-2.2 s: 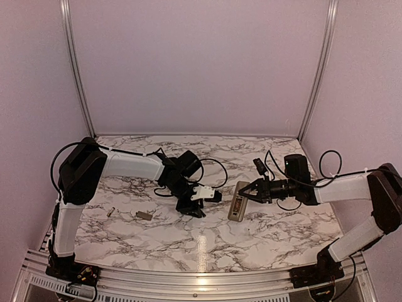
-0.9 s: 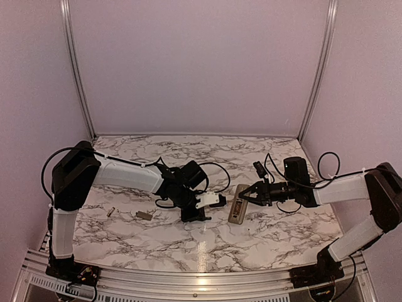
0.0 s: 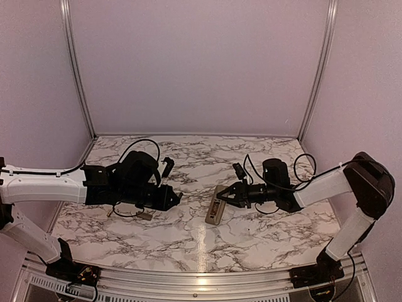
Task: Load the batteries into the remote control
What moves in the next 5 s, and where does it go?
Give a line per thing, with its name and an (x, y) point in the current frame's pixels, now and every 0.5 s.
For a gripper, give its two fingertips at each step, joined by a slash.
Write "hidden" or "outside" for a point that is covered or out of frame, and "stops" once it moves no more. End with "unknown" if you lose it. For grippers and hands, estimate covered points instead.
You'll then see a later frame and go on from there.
grey remote control: (216, 205) (200, 209) (195, 209) (195, 209) (195, 209) (195, 210) (194, 210) (194, 213) (196, 218) (196, 222) (195, 223)
small battery: (180, 197) (189, 211) (190, 216) hidden hidden hidden (190, 215) (192, 218) (193, 224) (195, 228) hidden
left gripper: (178, 202)/(180, 198) (188, 216)/(189, 213) (190, 220)/(192, 216) (191, 218)/(192, 214) (192, 217)/(194, 213) (195, 216)/(196, 212) (192, 217)/(195, 208) (180, 199)/(169, 189) (184, 223)/(177, 211) (188, 242)/(184, 228) (190, 244)/(187, 232)
right gripper: (217, 195)/(220, 198) (200, 199)/(203, 202) (196, 199)/(199, 202) (195, 199)/(199, 202) (195, 200)/(199, 203) (195, 200)/(199, 203) (194, 199)/(197, 203) (195, 203)/(198, 206) (194, 208)/(197, 211) (194, 212)/(197, 215) (192, 213)/(196, 216)

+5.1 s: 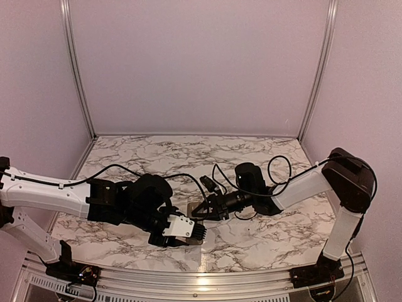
grey remote control: (195, 223) (194, 226) (193, 227) (193, 227) (193, 228) (195, 225) (200, 213) (200, 201) (200, 199) (203, 195) (206, 195)
small battery: hidden hidden hidden hidden hidden (193, 231) (198, 218) (198, 206) (197, 204) (200, 200) (203, 200)
left gripper: (190, 245)/(187, 232) (191, 243)/(188, 232) (192, 242)/(189, 232) (191, 240)/(189, 230) (191, 237)/(189, 228) (191, 228)/(187, 219) (192, 207)/(178, 196) (197, 209)/(183, 196) (200, 203)/(189, 196) (182, 190)/(176, 186) (154, 192)/(147, 188)
right gripper: (192, 213)/(195, 216) (190, 216)/(193, 219) (189, 216)/(192, 220) (189, 216)/(192, 220) (189, 217)/(192, 220) (192, 214)/(195, 217) (198, 202)/(201, 206) (200, 191)/(203, 194) (199, 189)/(202, 192) (203, 185)/(206, 188) (206, 185)/(209, 188)

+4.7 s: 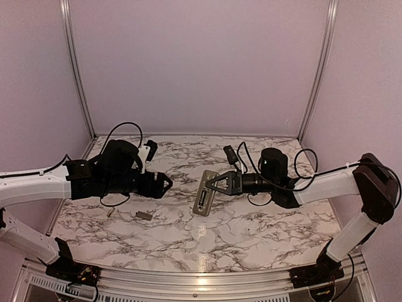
grey remote control: (205, 193) (207, 197) (208, 199) (208, 199) (208, 199) (205, 195) (202, 190) (198, 192) (195, 191) stops
small battery: (111, 212) (111, 212) (111, 212) (111, 212) (111, 212) (143, 199) (176, 187) (195, 194) (194, 193) hidden hidden
left gripper: (172, 184)/(168, 180) (142, 197)/(132, 193) (119, 205)/(107, 202) (116, 210)/(109, 207) (112, 213)/(110, 211) (145, 199)/(143, 196) (178, 184)/(177, 181) (196, 192)/(195, 189) (197, 191)/(196, 188) (198, 190)/(193, 185) (199, 190)/(191, 181)
right gripper: (205, 183)/(209, 186) (207, 186)/(210, 190) (208, 189)/(211, 192) (208, 189)/(211, 192) (208, 189)/(211, 193) (205, 185)/(208, 188) (203, 180)/(206, 183) (199, 182)/(202, 185) (196, 181)/(199, 184) stops

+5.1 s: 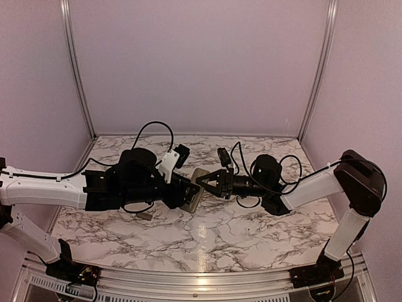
grey remote control: (195, 191) (192, 197) (189, 206) (186, 213) (185, 215) (185, 216) (186, 217) (188, 219) (190, 221) (190, 218) (190, 212)
small battery: hidden (189, 201) (186, 211) (184, 218) (183, 220) (183, 222) (184, 223) (185, 225) (188, 227) hidden hidden
small battery: hidden (192, 201) (189, 211) (187, 218) (186, 220) (186, 222) (187, 223) (188, 225) (191, 227) hidden hidden
left gripper: (199, 189)/(190, 181) (189, 192)/(178, 179) (182, 210)/(176, 196) (184, 218)/(178, 205) (185, 218)/(179, 207) (186, 218)/(181, 208) (186, 219)/(182, 209) (188, 220)/(185, 211) (189, 225)/(188, 216) (190, 230)/(189, 220) (186, 218)/(181, 207)
right gripper: (195, 180)/(199, 183) (192, 187)/(196, 190) (188, 196)/(191, 199) (184, 202)/(187, 205) (183, 204)/(186, 207) (183, 205)/(187, 208) (184, 206)/(188, 209) (185, 208)/(189, 211) (188, 209)/(191, 213) (188, 207)/(191, 210) (188, 201)/(191, 204)

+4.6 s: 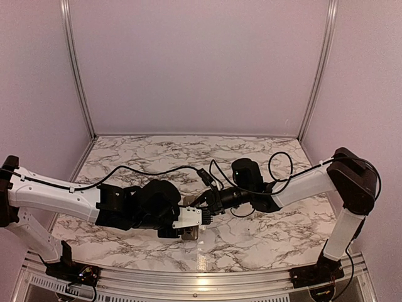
grey remote control: (190, 218) (190, 211) (191, 203) (192, 199) (193, 195) (198, 193) (203, 196) (203, 199) (201, 197) (200, 196) (193, 206)
small battery: hidden (187, 213) (188, 208) (189, 204) (191, 200) (195, 198) (200, 200) (200, 203) hidden hidden hidden
small battery: hidden (190, 213) (191, 208) (193, 204) (193, 200) (198, 199) (203, 201) (203, 204) hidden hidden hidden
left gripper: (190, 231)/(189, 221) (185, 215)/(179, 204) (182, 201)/(171, 186) (189, 202)/(178, 187) (196, 200)/(186, 190) (192, 197)/(180, 184) (168, 198)/(157, 187) (172, 201)/(159, 187) (201, 201)/(191, 190) (207, 201)/(195, 191) (198, 213)/(188, 203)
right gripper: (188, 207)/(191, 210) (188, 200)/(191, 203) (190, 193)/(193, 196) (191, 189)/(194, 192) (193, 185)/(196, 188) (198, 184)/(201, 187) (202, 186)/(205, 189) (203, 188)/(206, 192) (201, 187)/(204, 190) (200, 186)/(203, 189) (209, 183)/(211, 185)

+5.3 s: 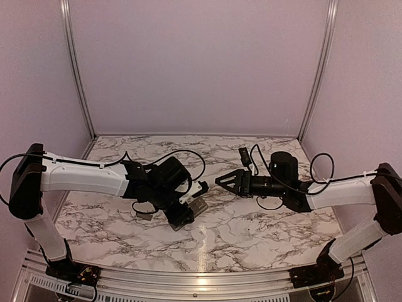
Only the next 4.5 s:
grey remote control: (188, 213) (194, 220) stops
left gripper: (192, 221)/(183, 212) (196, 228)/(190, 216) (197, 230)/(193, 217) (183, 223)/(179, 211) (153, 213)/(148, 205) (147, 218)/(145, 209) (143, 221)/(143, 211) (144, 221)/(145, 212) (144, 222)/(145, 213) (141, 226)/(143, 216)
right gripper: (215, 180)/(216, 182) (229, 178)/(230, 181) (232, 177)/(233, 180) (232, 180)/(233, 182) (229, 182)/(230, 184) stops

